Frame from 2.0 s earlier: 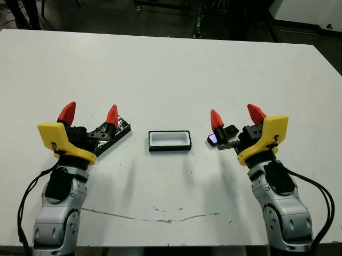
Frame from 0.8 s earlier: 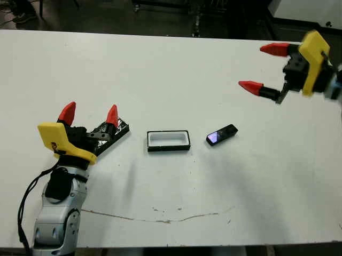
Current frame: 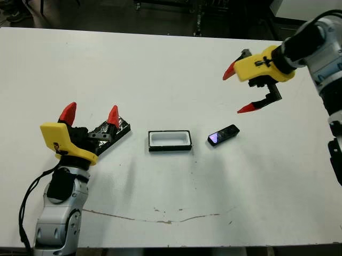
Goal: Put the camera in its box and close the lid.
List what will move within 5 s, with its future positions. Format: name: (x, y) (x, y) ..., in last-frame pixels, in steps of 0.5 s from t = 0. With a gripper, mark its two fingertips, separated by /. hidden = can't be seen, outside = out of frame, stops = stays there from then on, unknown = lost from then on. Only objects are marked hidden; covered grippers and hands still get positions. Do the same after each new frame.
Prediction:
right gripper: (237, 113)/(223, 79) (235, 121)/(213, 93) (234, 129)/(212, 103) (237, 135)/(216, 110) (239, 138)/(217, 113) (239, 141)/(219, 116) (240, 143)/(220, 119) (237, 142)/(220, 121) (233, 140)/(220, 122) (229, 138)/(220, 124) (226, 135)/(221, 124)

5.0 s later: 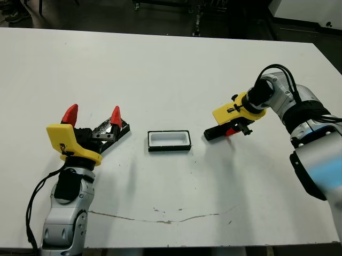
small black camera: (220, 131) (220, 132) (218, 113) (214, 108) (197, 107) (176, 106) (167, 111) (167, 117) (166, 121) (167, 125) (167, 127)
left gripper: (76, 104)/(118, 106) (74, 104)/(115, 105) (74, 104)/(115, 105) (77, 104)/(118, 106) (76, 105)/(117, 106) (73, 105)/(114, 105) (69, 104)/(111, 103) stops
right gripper: (226, 135)/(221, 124) (224, 135)/(220, 125) (222, 120)/(219, 107) (220, 116)/(216, 103) (201, 116)/(199, 102) (182, 116)/(179, 102) (173, 120)/(170, 106) (172, 126)/(170, 112) (171, 131)/(169, 117) (171, 135)/(169, 121) (171, 136)/(169, 123)

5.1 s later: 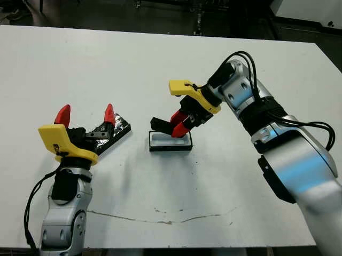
small black camera: (167, 127) (168, 128) (167, 130) (168, 132) (169, 133) (173, 135) (173, 135) (173, 136) (171, 138) stops
right gripper: (172, 137)/(169, 123) (172, 137)/(170, 124) (171, 138)/(169, 125) (171, 141)/(169, 128) (173, 142)/(171, 129) (176, 143)/(174, 130) (177, 143)/(174, 130) (177, 144)/(173, 131) (181, 149)/(176, 129) (183, 148)/(177, 123) (183, 123)/(184, 95)

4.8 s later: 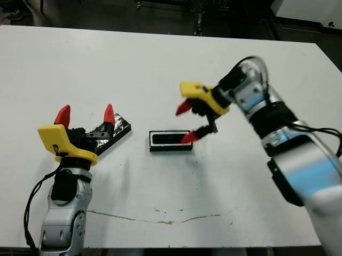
left gripper: (69, 105)/(110, 104) (62, 102)/(104, 101) (54, 94)/(99, 100) (66, 92)/(105, 104) (91, 94)/(119, 111) (99, 100)/(125, 118) (104, 108)/(129, 126) (107, 115)/(131, 133) (105, 114)/(128, 134) (103, 115)/(125, 137) (101, 118)/(123, 140)
right gripper: (181, 142)/(176, 115) (186, 94)/(197, 64) (212, 97)/(222, 85) (227, 103)/(234, 98) (234, 109)/(238, 107) (234, 113)/(237, 111) (232, 116)/(234, 113) (230, 118)/(232, 116) (229, 120)/(231, 118) stops

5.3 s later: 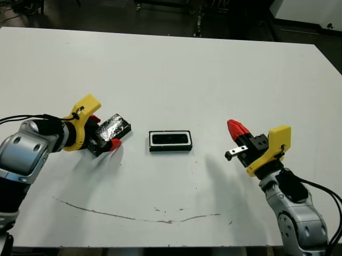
glossy black box lid: (106, 135) (106, 135) (108, 137) (109, 137) (119, 126) (130, 111) (141, 123) (148, 129) (153, 132) (155, 135) (155, 135)
left gripper: (100, 120)/(122, 142) (100, 123)/(121, 143) (102, 126)/(119, 145) (103, 127)/(118, 145) (113, 115)/(126, 134) (125, 101)/(137, 121) (138, 112)/(147, 133) (145, 118)/(153, 139) (151, 121)/(158, 143) (152, 123)/(159, 145) (152, 124)/(159, 146)

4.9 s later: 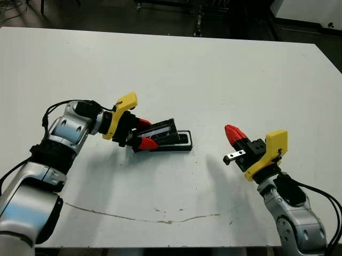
glossy black box lid: (155, 135) (156, 135) (157, 137) (159, 137) (163, 138) (168, 139) (172, 139) (174, 139) (176, 139) (178, 140) (180, 141)
left gripper: (152, 124)/(159, 146) (153, 125)/(160, 147) (155, 125)/(162, 147) (158, 126)/(165, 149) (162, 127)/(169, 151) (166, 128)/(174, 152) (171, 128)/(178, 152) (173, 127)/(180, 152) (175, 127)/(182, 153) (179, 125)/(184, 153) (184, 122)/(186, 153)

